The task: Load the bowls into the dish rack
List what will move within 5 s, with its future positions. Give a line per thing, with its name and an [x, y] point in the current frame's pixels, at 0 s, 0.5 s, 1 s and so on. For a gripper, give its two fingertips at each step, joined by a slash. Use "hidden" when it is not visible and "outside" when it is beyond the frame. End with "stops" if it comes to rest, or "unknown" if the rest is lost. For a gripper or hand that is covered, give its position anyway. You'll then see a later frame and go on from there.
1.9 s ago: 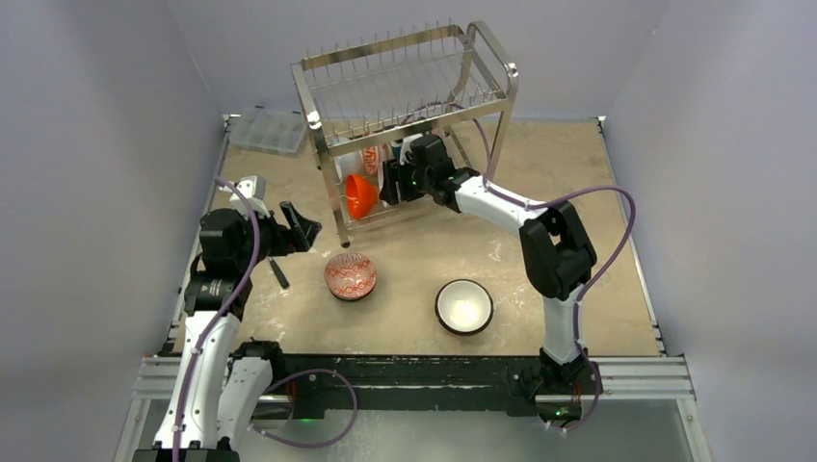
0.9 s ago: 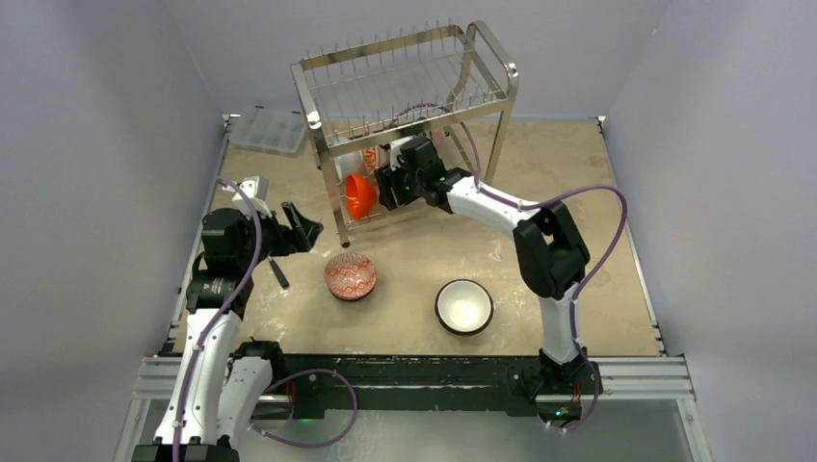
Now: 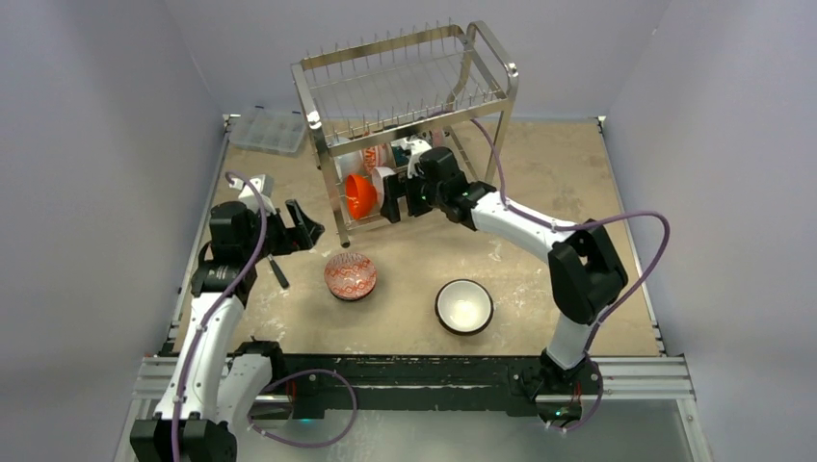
red patterned bowl: [350, 274] [350, 274] [348, 269] [352, 253] [362, 238] [367, 235] [368, 238] [369, 244] [392, 233] [412, 199] [427, 169]
robot's left gripper: [294, 231]/[322, 227] [317, 267]/[339, 261] [332, 273]/[334, 272] [332, 255]/[333, 255] [352, 237]/[353, 237] [356, 233]/[357, 233] [358, 237]/[359, 237] [352, 240]/[363, 240] [317, 234]/[348, 229] [297, 228]/[333, 226] [290, 229]/[328, 228]
robot's right gripper: [383, 211]/[412, 199] [383, 230]/[408, 221] [383, 230]/[406, 222] [389, 236]/[407, 231] [394, 242]/[402, 240] [377, 255]/[381, 253] [370, 243]/[377, 241] [371, 247]/[379, 245] [393, 236]/[402, 234] [414, 205]/[429, 203] [421, 177]/[441, 173]

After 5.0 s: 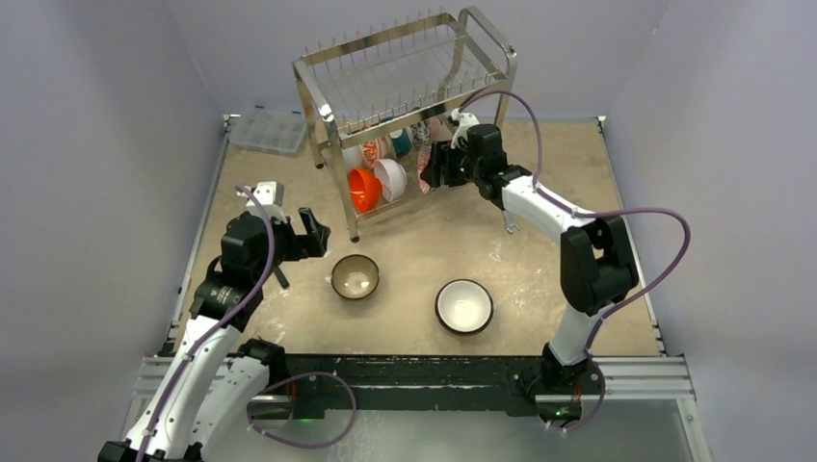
robot's left gripper: [290, 229]/[328, 229] [290, 230]/[328, 229] [290, 230]/[328, 229] [291, 230]/[329, 229] [291, 230]/[329, 229] [292, 230]/[330, 230] [293, 231]/[331, 230] [294, 231]/[331, 230] [297, 233]/[334, 232] [315, 271]/[347, 262] [342, 287]/[348, 284]
robot's right gripper: [422, 176]/[442, 172] [427, 171]/[448, 167] [423, 173]/[445, 166] [420, 172]/[441, 163] [419, 174]/[441, 163] [417, 168]/[440, 157] [409, 177]/[430, 166] [405, 180]/[434, 164] [411, 179]/[443, 165] [409, 210]/[439, 199] [408, 244]/[430, 240]

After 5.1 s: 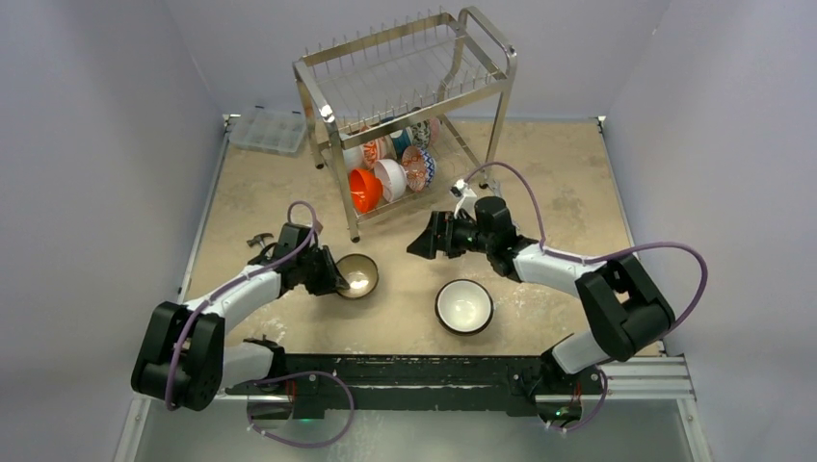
metal dish rack: [403, 121] [403, 121] [403, 121] [403, 121] [403, 121] [403, 121] [403, 121] [394, 132] [376, 153] [369, 161] [369, 161]
red patterned bowl: [417, 167] [417, 167] [417, 167] [417, 167] [417, 167] [417, 167] [417, 167] [411, 179] [397, 200] [391, 208] [391, 208]
brown patterned bowl: [355, 276] [366, 269] [387, 261] [391, 257] [396, 255] [419, 240] [424, 245] [428, 236] [430, 222] [429, 213] [423, 205]
small white bowl: [391, 180] [391, 180] [391, 180] [391, 180] [391, 180] [391, 180] [390, 180] [381, 192] [367, 212] [361, 221] [361, 221]
orange bowl: [364, 190] [364, 190] [364, 190] [364, 190] [364, 190] [364, 190] [364, 190] [355, 203] [339, 224] [333, 232] [333, 232]
robot's left gripper: [344, 287]/[348, 285] [358, 274]/[360, 272] [383, 263]/[385, 263] [386, 257]/[388, 257] [371, 248]/[394, 245] [329, 209]/[364, 206] [337, 170]/[359, 170] [330, 184]/[338, 184] [305, 215]/[313, 216] [281, 224]/[322, 226] [269, 234]/[310, 235]
robot's right gripper: [408, 248]/[429, 245] [410, 248]/[425, 245] [398, 255]/[409, 253] [390, 259]/[397, 259] [394, 263]/[403, 264] [418, 245]/[429, 246] [423, 249]/[435, 249] [426, 241]/[441, 239] [430, 225]/[448, 219] [428, 212]/[448, 204] [417, 208]/[440, 197]

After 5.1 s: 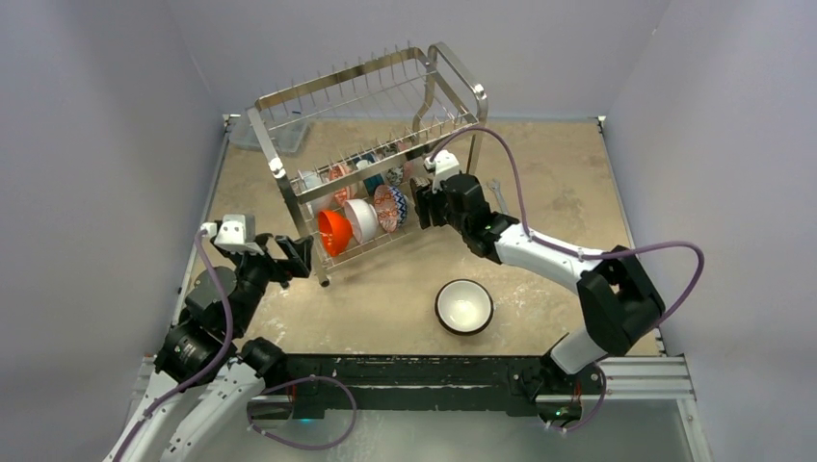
metal dish rack: [369, 161] [369, 161] [369, 161] [370, 161] [371, 161] [377, 155] [384, 142] stops
red patterned bowl: [391, 208] [391, 208] [391, 208] [391, 208] [393, 208] [397, 202] [402, 189] stops
brown patterned bowl: [421, 203] [419, 202] [416, 202] [417, 200] [419, 199] [424, 193] [429, 180] stops
white bowl: [463, 306] [463, 306] [463, 306] [463, 306] [463, 306] [463, 306] [463, 306] [463, 306] [454, 311] [425, 325] [425, 325]
dark bowl with tan interior: [463, 308] [463, 308] [463, 308] [463, 308] [463, 308] [463, 308] [463, 308] [463, 308] [454, 312] [425, 325] [425, 325]
small white bowl: [361, 221] [361, 221] [361, 221] [362, 221] [363, 221] [367, 215] [372, 200] stops
orange bowl: [333, 232] [333, 232] [333, 232] [334, 232] [335, 233] [339, 227] [344, 212] stops
robot's left gripper: [269, 234]/[311, 235] [268, 234]/[309, 234] [269, 234]/[311, 234] [270, 234]/[312, 234] [288, 232]/[322, 236] [319, 219]/[325, 220] [300, 205]/[328, 204] [301, 240]/[336, 237] [348, 282]/[371, 282] [363, 292]/[379, 293] [392, 306]/[407, 314]
robot's right gripper: [418, 206]/[440, 196] [415, 204]/[437, 194] [414, 204]/[437, 193] [412, 204]/[445, 189] [423, 224]/[455, 210] [446, 231]/[475, 222] [454, 247]/[483, 244] [462, 276]/[490, 280] [454, 290]/[469, 291] [404, 303]/[426, 297] [428, 279]/[451, 278]

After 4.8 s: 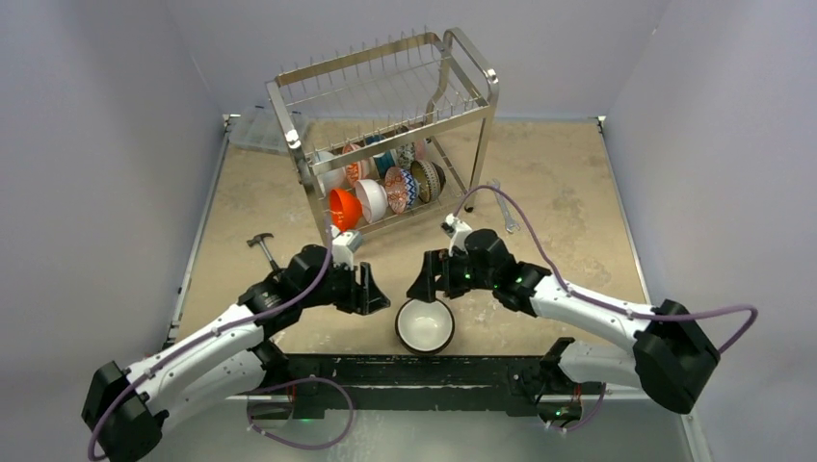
dark bowl with tan interior: [425, 325] [425, 325] [425, 325] [425, 327] [425, 327] [419, 327] [419, 327] [419, 328] [417, 329] [407, 325] [404, 324]
robot's left gripper: [374, 298]/[389, 302] [405, 303]/[418, 311] [407, 309]/[409, 311] [407, 300]/[409, 301] [406, 293]/[407, 294] [408, 285]/[411, 286] [391, 294]/[416, 309] [393, 312]/[405, 321] [397, 310]/[400, 312] [392, 300]/[395, 302] [396, 294]/[399, 296]
robot's right gripper: [408, 292]/[432, 285] [439, 285]/[460, 288] [440, 285]/[461, 287] [441, 283]/[461, 279] [434, 296]/[445, 289] [430, 296]/[431, 296] [434, 291]/[436, 290] [435, 296]/[444, 292] [430, 300]/[448, 290] [426, 307]/[438, 295] [421, 309]/[426, 304]

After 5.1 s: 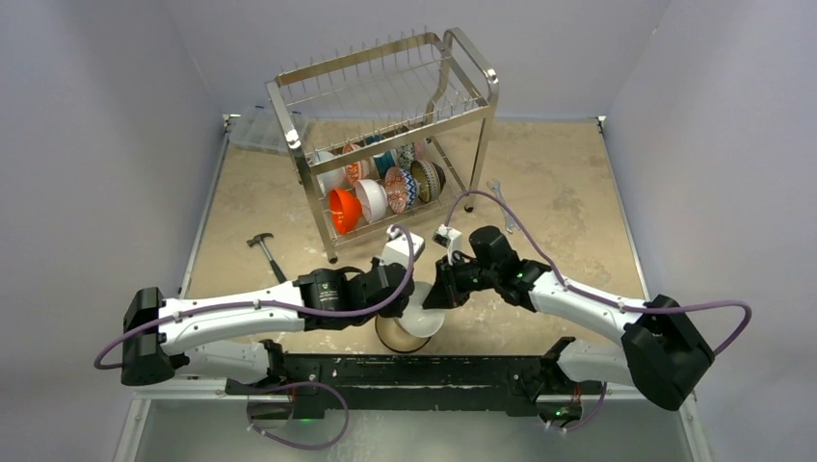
white bowl: [419, 310] [421, 297] [410, 297] [397, 271] [396, 259] [400, 259] [399, 257] [399, 256] [404, 234] [399, 181] [393, 128]
robot's left gripper: [401, 290]/[404, 291] [401, 283]/[411, 288] [392, 285]/[395, 286] [386, 265]/[389, 265] [390, 246]/[392, 246] [395, 250]/[397, 251] [395, 246]/[398, 247] [388, 245]/[402, 250] [377, 236]/[404, 246] [341, 228]/[375, 234] [312, 234]/[352, 239]
robot's right gripper: [423, 304]/[424, 303] [426, 289]/[427, 288] [420, 284]/[435, 274] [423, 273]/[439, 269] [412, 277]/[417, 270] [406, 276]/[411, 270] [403, 264]/[406, 264] [401, 264]/[405, 265] [418, 250]/[425, 251] [416, 211]/[423, 209] [398, 153]/[399, 153]

